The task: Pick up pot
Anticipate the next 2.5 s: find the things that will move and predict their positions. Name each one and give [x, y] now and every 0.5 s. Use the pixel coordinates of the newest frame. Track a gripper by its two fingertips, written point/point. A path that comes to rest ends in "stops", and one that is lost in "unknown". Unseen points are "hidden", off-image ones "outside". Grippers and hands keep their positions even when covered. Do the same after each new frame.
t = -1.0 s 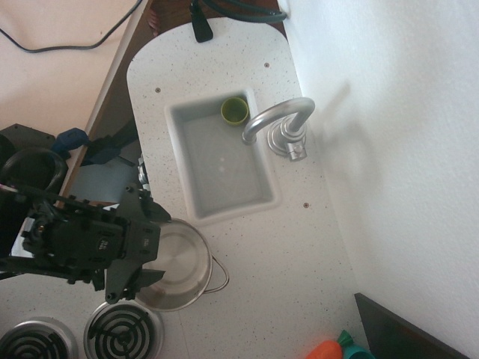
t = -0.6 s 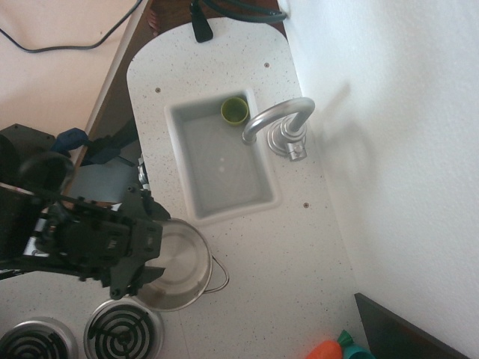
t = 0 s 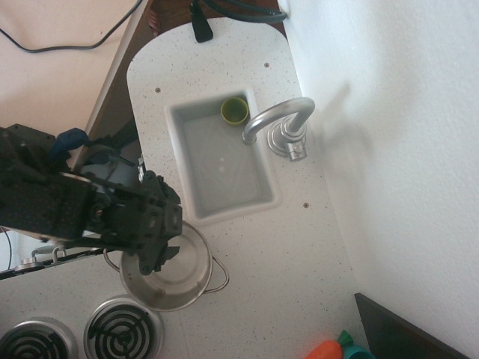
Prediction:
silver metal pot: [166, 265] [166, 265] [166, 265] [164, 260] [162, 254] [164, 255]
black robot gripper: [180, 202]/[180, 248] [178, 200]/[178, 243] [175, 197]/[174, 236] [172, 200]/[171, 224] [173, 208]/[172, 220] [175, 214]/[174, 222]

